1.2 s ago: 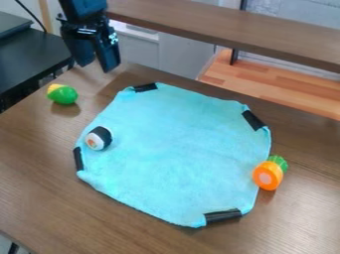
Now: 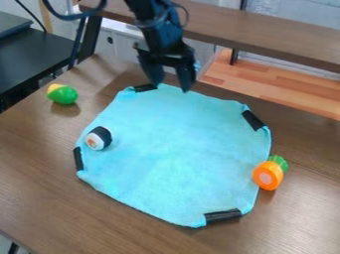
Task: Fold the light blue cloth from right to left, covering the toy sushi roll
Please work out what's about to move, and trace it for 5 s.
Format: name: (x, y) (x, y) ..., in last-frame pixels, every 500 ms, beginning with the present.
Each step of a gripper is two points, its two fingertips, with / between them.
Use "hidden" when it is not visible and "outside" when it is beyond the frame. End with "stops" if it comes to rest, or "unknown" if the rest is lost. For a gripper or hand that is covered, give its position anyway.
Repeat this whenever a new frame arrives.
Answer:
light blue cloth: (176, 153) (176, 153) (176, 153) (176, 153) (176, 153) (176, 152) (175, 151) (172, 152) (169, 153) (162, 154) (153, 155)
orange toy carrot: (270, 173) (270, 173) (270, 173) (270, 173) (270, 173) (270, 173) (270, 173) (279, 177) (288, 180) (305, 185) (327, 191)
black robot gripper: (157, 86)/(186, 92) (189, 97)/(223, 105) (211, 106)/(246, 114) (231, 115)/(265, 123) (244, 120)/(278, 130) (242, 127)/(272, 131) (245, 129)/(256, 128) (228, 125)/(237, 124) (211, 121)/(218, 120) (181, 115)/(188, 113) (142, 106)/(149, 104)

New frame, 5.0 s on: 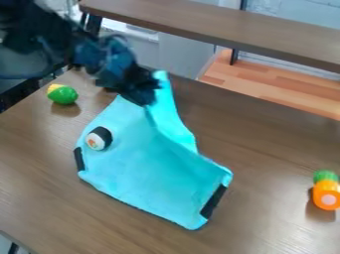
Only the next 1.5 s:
light blue cloth: (153, 155) (140, 154) (133, 155) (133, 157)
black robot gripper: (142, 106)/(149, 104) (112, 106)/(119, 104) (84, 106)/(94, 105) (65, 105)/(90, 103)

